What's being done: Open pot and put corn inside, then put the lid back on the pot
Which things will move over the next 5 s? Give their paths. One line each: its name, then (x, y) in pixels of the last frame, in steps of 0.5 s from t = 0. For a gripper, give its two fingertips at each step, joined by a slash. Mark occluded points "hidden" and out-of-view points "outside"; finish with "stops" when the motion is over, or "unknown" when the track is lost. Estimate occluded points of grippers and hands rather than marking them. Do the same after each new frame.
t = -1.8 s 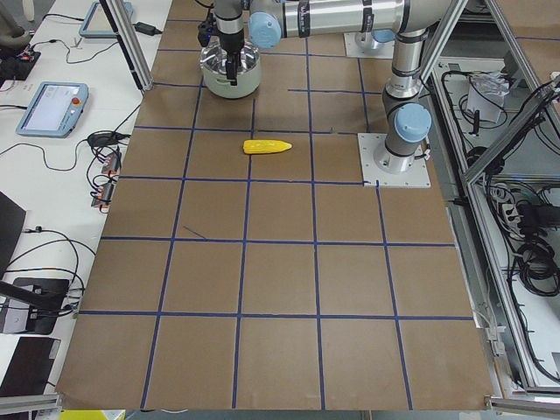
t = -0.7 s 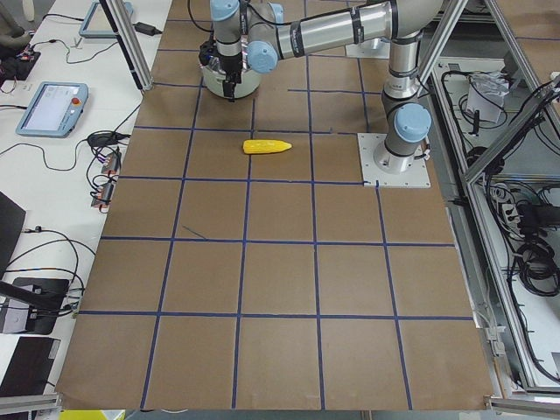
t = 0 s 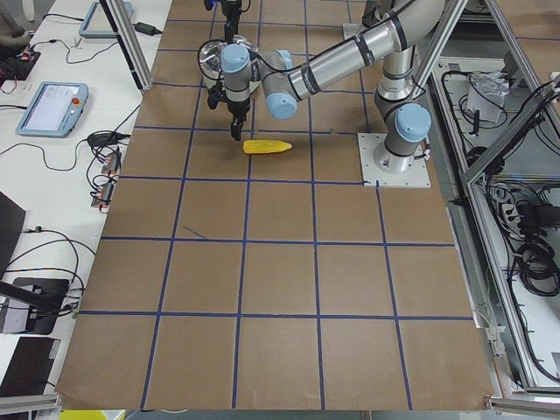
yellow corn cob: (266, 146) (266, 146) (266, 146) (266, 146) (265, 144) (265, 143) (258, 122) (246, 80) (237, 52) (235, 57) (233, 63)
glass pot lid: (229, 55) (229, 55) (229, 55) (228, 47) (225, 31) (222, 16) (220, 8) hidden hidden hidden hidden
right gripper: (237, 141)/(235, 133) (243, 144)/(242, 135) (250, 147)/(248, 138) (252, 147)/(251, 139) (252, 146)/(250, 138) (251, 144)/(250, 137) (244, 122)/(243, 115) (231, 79)/(230, 73) (222, 50)/(221, 44) (220, 55)/(220, 49) (219, 60)/(218, 53)

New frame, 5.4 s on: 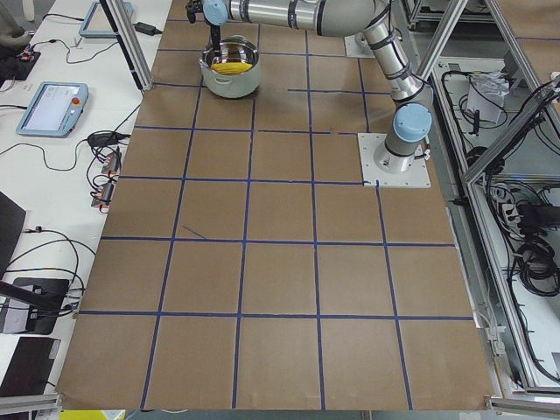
glass pot lid: hidden hidden hidden hidden hidden (222, 37) (225, 45) (227, 51) stops
left gripper: outside outside outside outside outside (221, 32)/(221, 28) (223, 40)/(223, 36) (225, 46)/(225, 42) stops
right gripper: (218, 64)/(217, 57) (219, 71)/(217, 64) (221, 78)/(218, 70) (224, 84)/(220, 76) (229, 88)/(225, 79) (242, 83)/(238, 75) (242, 84)/(239, 76) (245, 85)/(242, 78) (253, 89)/(251, 81) (255, 91)/(254, 83) (255, 93)/(254, 85)

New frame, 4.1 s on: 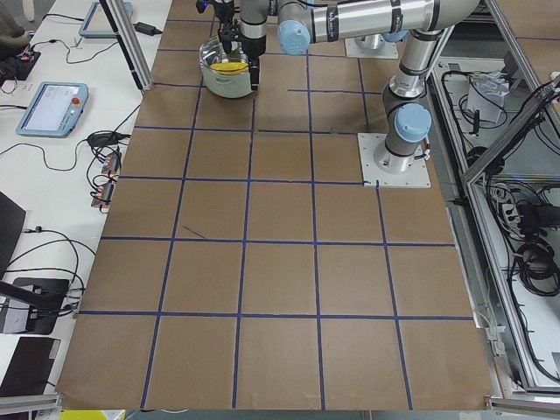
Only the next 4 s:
left gripper: (227, 49)/(227, 45) (227, 49)/(227, 45) (227, 50)/(227, 45) (227, 50)/(227, 45) (228, 50)/(228, 45) (228, 51)/(228, 45) (223, 32)/(223, 25) outside outside

